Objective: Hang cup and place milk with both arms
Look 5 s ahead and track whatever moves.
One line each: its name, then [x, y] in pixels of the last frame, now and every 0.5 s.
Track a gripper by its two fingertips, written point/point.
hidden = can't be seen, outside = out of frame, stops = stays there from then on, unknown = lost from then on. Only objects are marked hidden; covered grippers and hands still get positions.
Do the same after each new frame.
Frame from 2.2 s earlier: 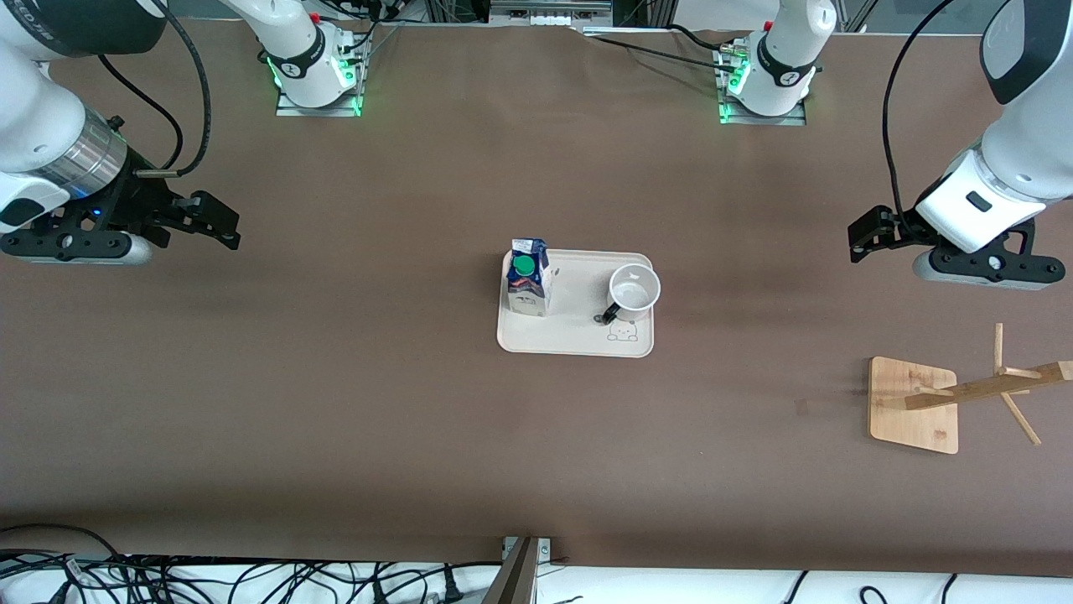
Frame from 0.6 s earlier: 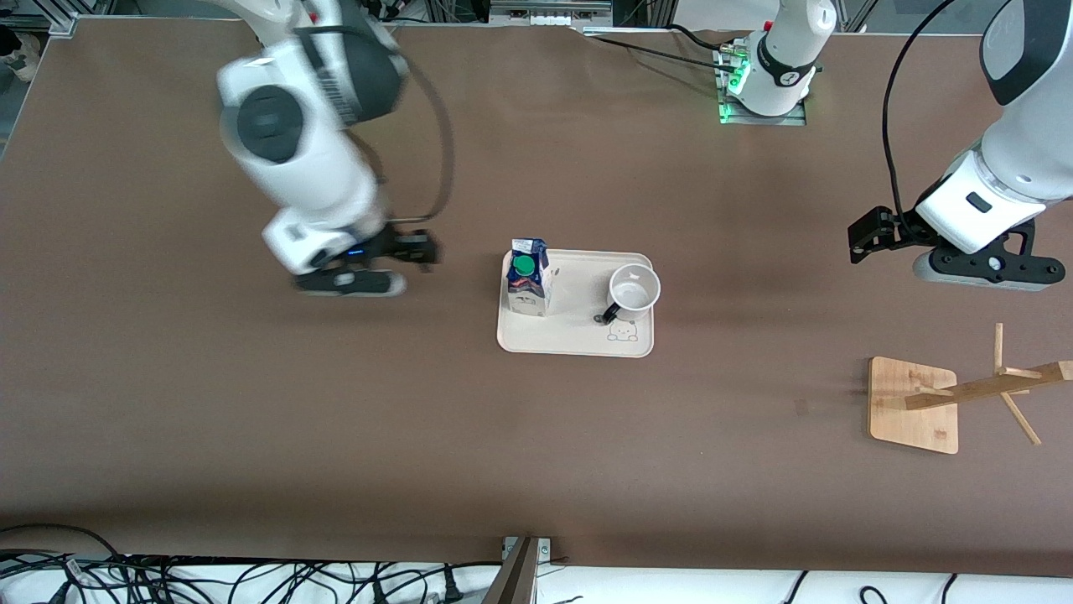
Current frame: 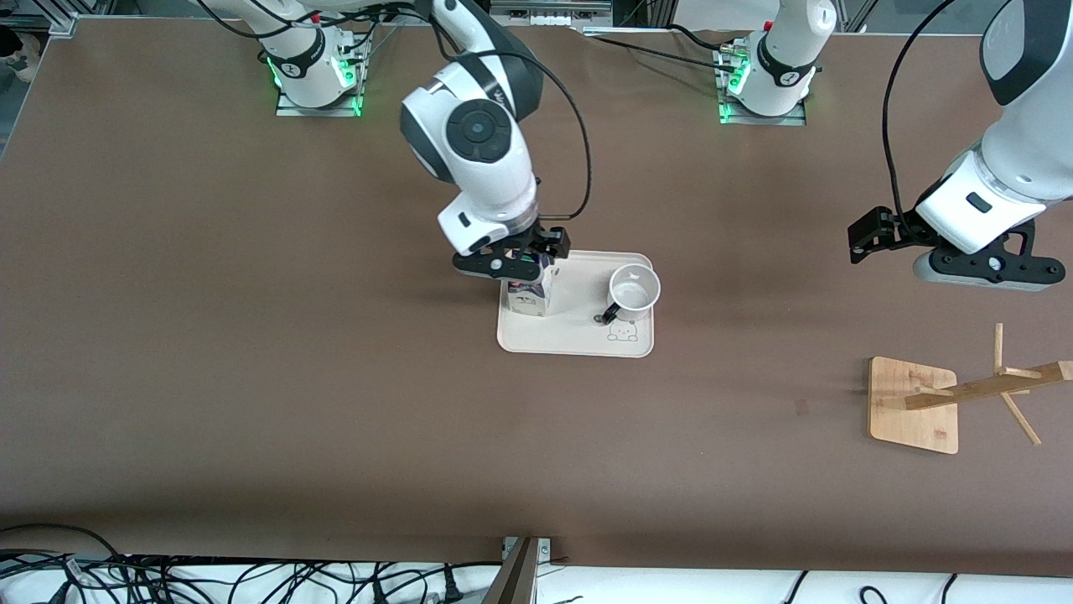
blue and white milk carton: [528, 277] [528, 277] [525, 279] [488, 294] [391, 313] [291, 325] [287, 325] stops
robot's left gripper: [855, 257]/[923, 264] [855, 257]/[923, 264] [855, 258]/[923, 264] [855, 258]/[923, 264] [855, 258]/[922, 264] [855, 258]/[923, 264] [855, 258]/[923, 264] [854, 258]/[922, 264] [845, 256]/[913, 264] [775, 239]/[839, 253] [683, 269]/[738, 288]
robot's right gripper: [499, 250]/[549, 258] [510, 250]/[558, 257] [517, 257]/[541, 261] [499, 268]/[520, 271] [347, 310]/[369, 308] [264, 312]/[285, 308] [263, 313]/[284, 309] [242, 319]/[289, 311] [196, 296]/[252, 290] [129, 244]/[195, 237] [116, 221]/[183, 216]

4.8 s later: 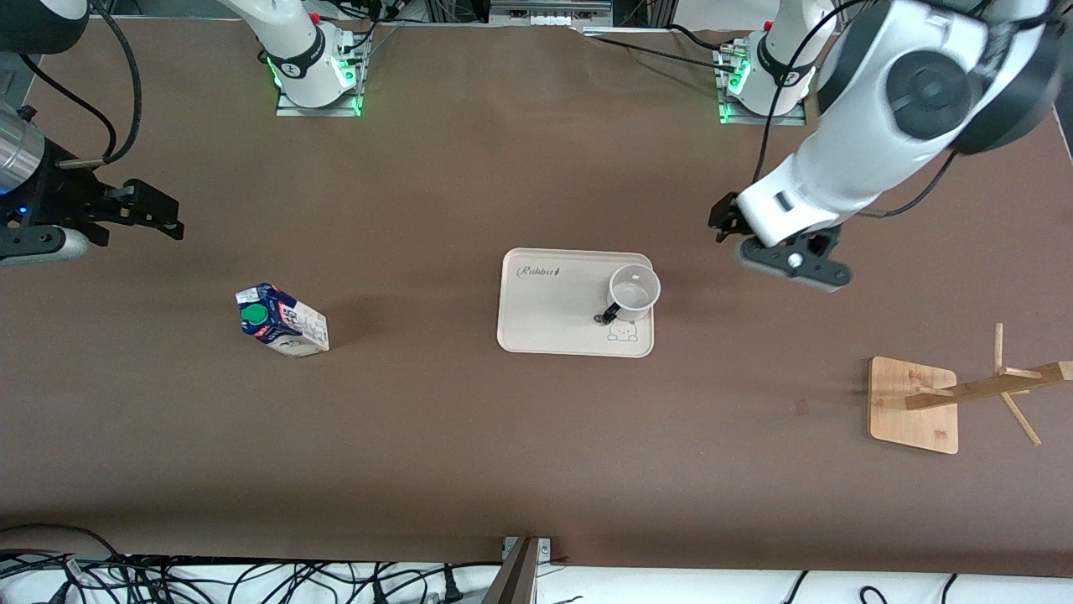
robot's left gripper: [723, 237]/[783, 254] [653, 268]/[704, 287] [651, 218]/[708, 240] [628, 206]/[681, 230] [574, 230]/[615, 256] [581, 242]/[622, 266] [585, 244]/[625, 268] [589, 249]/[628, 274] [594, 255]/[630, 280] [603, 262]/[624, 278] [614, 276]/[616, 278]
robot's right gripper: [110, 239]/[179, 233] [119, 216]/[185, 210] [119, 222]/[185, 216] [121, 228]/[187, 222] [122, 230]/[189, 224] [131, 231]/[198, 223] [128, 231]/[194, 224] stops

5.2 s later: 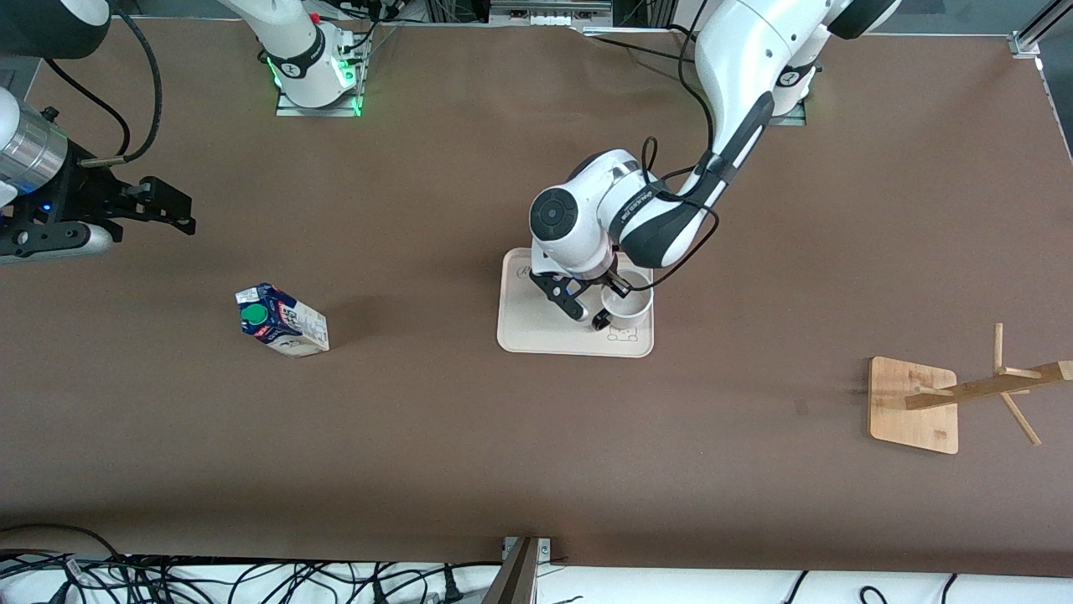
white smiley mug: [627, 297] [683, 294] [789, 323] [865, 345] [902, 350] [917, 352] [931, 353] [953, 353] [975, 349] [997, 346] [1003, 345]
robot's left gripper: [611, 280]/[614, 282] [649, 268]/[653, 270] [757, 303]/[762, 304] [851, 327]/[856, 328] [869, 330]/[874, 330] [898, 336]/[902, 336] [909, 337]/[914, 337] [934, 338]/[938, 338] [956, 334]/[960, 334] [980, 330]/[984, 330] [989, 329]/[993, 329]

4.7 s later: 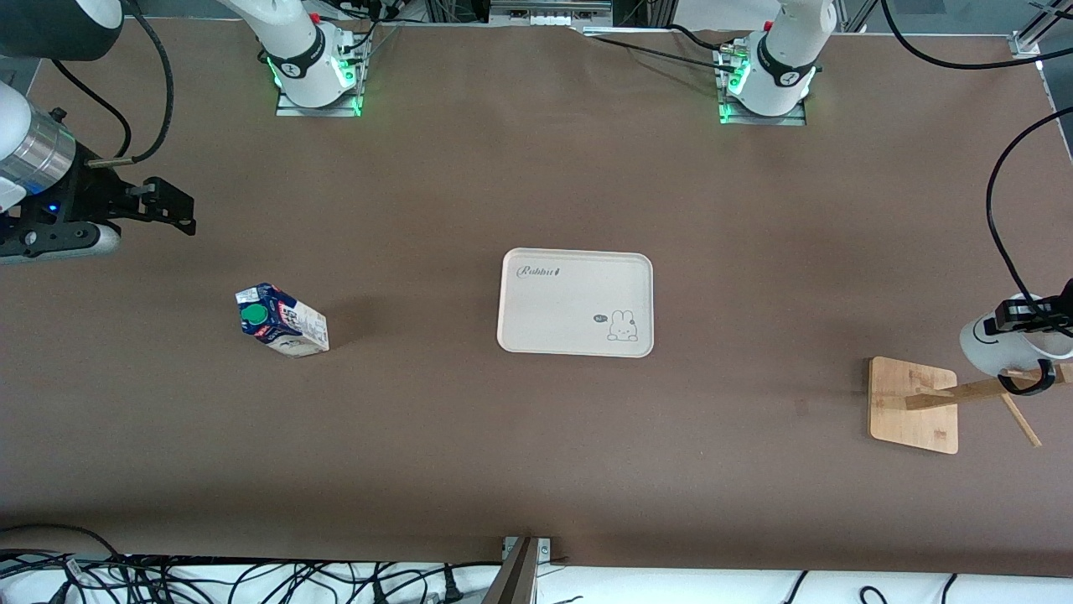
white smiley mug: [1006, 346] [1001, 344] [990, 367] [980, 385] stops
robot's left gripper: [988, 329]/[992, 329] [988, 329]/[994, 329] [971, 327]/[1017, 330] [932, 327]/[992, 333] [880, 329]/[947, 337] [867, 323]/[935, 334] [872, 306]/[940, 317] [865, 300]/[932, 312] [886, 265]/[954, 272] [885, 252]/[953, 260] [879, 252]/[947, 260]

